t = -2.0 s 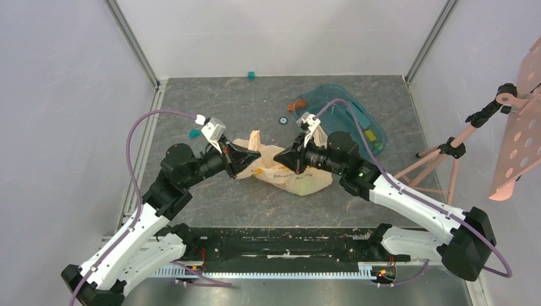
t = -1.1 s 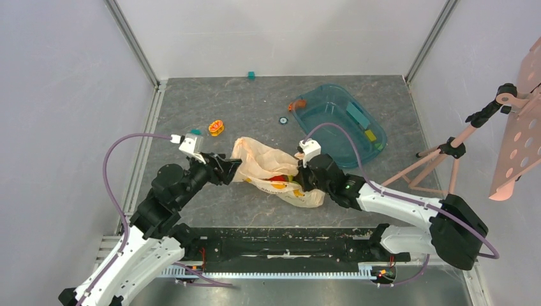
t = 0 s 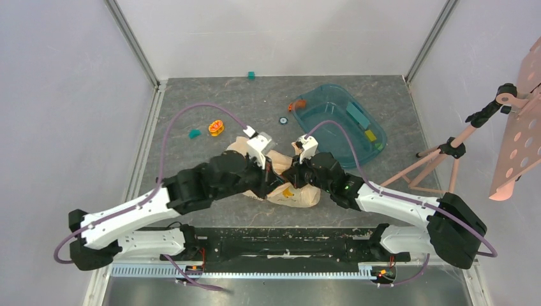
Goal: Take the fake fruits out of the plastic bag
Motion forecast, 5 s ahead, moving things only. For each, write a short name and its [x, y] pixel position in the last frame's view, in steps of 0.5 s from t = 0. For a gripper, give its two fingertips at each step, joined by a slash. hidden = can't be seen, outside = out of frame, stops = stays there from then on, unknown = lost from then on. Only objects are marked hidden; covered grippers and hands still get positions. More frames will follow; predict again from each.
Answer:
translucent peach plastic bag: [270, 173] [267, 173] [268, 173] [268, 174] [269, 176] [270, 176] [269, 176] [269, 176] [271, 177] [278, 178] [283, 180]
robot's left gripper: [284, 180]/[284, 180] [273, 201]/[273, 201] [277, 194]/[277, 194] [278, 186]/[278, 186] [265, 200]/[265, 200] [264, 202]/[264, 202] [269, 194]/[269, 194] [269, 188]/[269, 188] [265, 185]/[265, 185] [269, 172]/[269, 172] [264, 151]/[264, 151]
robot's right gripper: [283, 173]/[283, 173] [285, 173]/[285, 173] [286, 170]/[286, 170] [287, 171]/[287, 171] [292, 159]/[292, 159] [286, 164]/[286, 164] [275, 184]/[275, 184] [274, 183]/[274, 183] [283, 187]/[283, 187] [292, 197]/[292, 197] [295, 204]/[295, 204]

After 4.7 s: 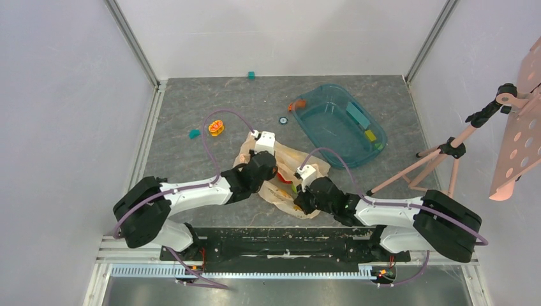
translucent peach plastic bag: [281, 178] [284, 183] [283, 188] [281, 190] [277, 189] [276, 188] [277, 185] [280, 181] stops
robot's left gripper: [269, 159]/[269, 159] [265, 149]/[265, 149] [259, 172]/[259, 172] [261, 185]/[261, 185] [264, 195]/[264, 195] [262, 207]/[262, 207] stops
robot's right gripper: [294, 201]/[294, 201] [290, 212]/[290, 212] [286, 223]/[286, 223] [275, 207]/[275, 206] [277, 202]/[277, 202] [277, 196]/[277, 196] [285, 181]/[285, 181] [292, 165]/[302, 160] [289, 156]/[305, 147] [280, 145]/[295, 136] [275, 169]/[278, 165]

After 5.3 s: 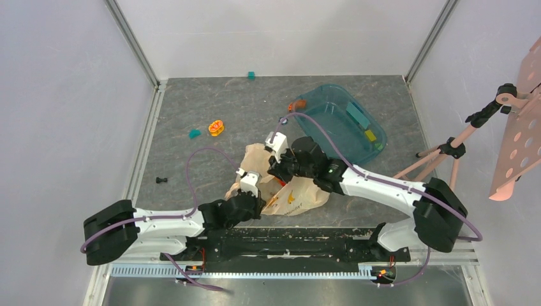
translucent peach plastic bag: [280, 181] [281, 179] [284, 181] [289, 183] [295, 182] [296, 179] [291, 178] [278, 179] [273, 179] stops
robot's left gripper: [265, 201]/[265, 201] [270, 195]/[270, 195] [270, 194]/[270, 194] [269, 191]/[269, 191] [265, 192]/[265, 192] [244, 190]/[244, 190] [240, 184]/[240, 184] [225, 186]/[225, 186] [239, 183]/[248, 184] [265, 189]/[268, 191] [268, 191]/[268, 191]
robot's right gripper: [268, 171]/[270, 169] [284, 173]/[285, 172] [293, 182]/[294, 181] [306, 202]/[308, 200] [308, 210]/[311, 206] [314, 201]/[326, 194] [306, 198]/[316, 191] [280, 197]/[288, 189] [283, 180]/[296, 173] [284, 173]/[297, 167] [272, 192]/[281, 182]

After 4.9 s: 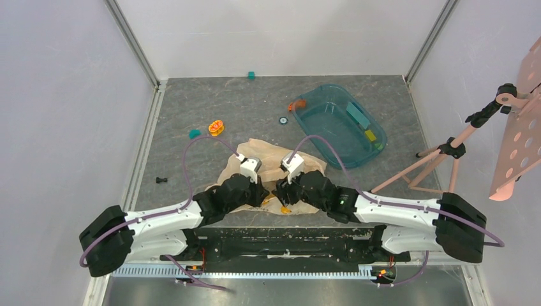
red-orange fake mango: hidden hidden hidden hidden hidden hidden hidden [272, 187] [274, 190] [282, 156] [320, 120]
robot's left gripper: [268, 191]/[268, 192] [269, 188]/[269, 188] [266, 195]/[266, 195] [266, 196]/[266, 196] [261, 197]/[261, 197] [260, 197]/[260, 197] [259, 197]/[259, 197] [259, 195]/[259, 195] [258, 196]/[258, 196] stops
robot's right gripper: [273, 190]/[282, 181] [272, 185]/[276, 183] [269, 177]/[281, 170] [274, 176]/[288, 166] [274, 178]/[287, 169] [275, 179]/[286, 172] [268, 176]/[278, 168] [276, 198]/[284, 189] [277, 208]/[282, 197] [275, 161]/[283, 153] [322, 128]/[335, 127]

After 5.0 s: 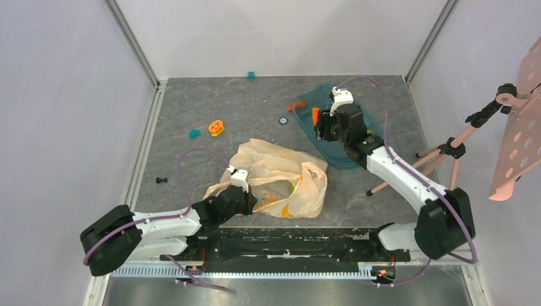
translucent peach plastic bag: [275, 179] [275, 179] [275, 179] [275, 179] [275, 179] [275, 179] [274, 179] [273, 179] [272, 178] [282, 178] [287, 178]
red-orange fake mango: [318, 117] [339, 144] [340, 147] [339, 146] [339, 145] hidden [339, 145] stops
robot's right gripper: [317, 127]/[330, 126] [334, 145]/[347, 144] [333, 148]/[348, 146] [334, 131]/[358, 129] [323, 119]/[348, 114] [289, 162]/[299, 151] [276, 200]/[280, 194] [273, 186]/[277, 181] [282, 173]/[295, 160] [292, 180]/[312, 168] [298, 180]/[319, 170]

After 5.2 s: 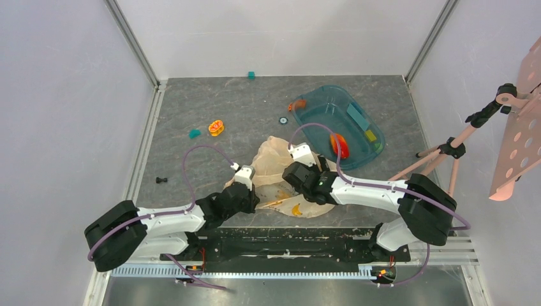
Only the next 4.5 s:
translucent peach plastic bag: [288, 178] [298, 181] [303, 183] [287, 181] [266, 178] stops
green fake fruit: hidden hidden [314, 198] [303, 199] [285, 195] [282, 189] [290, 179] [319, 151] [329, 138] [324, 137]
robot's left gripper: [259, 199]/[259, 199] [271, 193]/[271, 193] [273, 196]/[273, 196] [268, 195]/[268, 195] [258, 196]/[258, 196] stops
robot's right gripper: [302, 180]/[323, 172] [308, 183]/[331, 178] [308, 187]/[328, 184] [295, 194]/[309, 189] [272, 188]/[286, 179] [263, 188]/[274, 178] [271, 171]/[285, 164] [310, 131]/[326, 131] [324, 124]/[339, 124] [316, 129]/[333, 128]

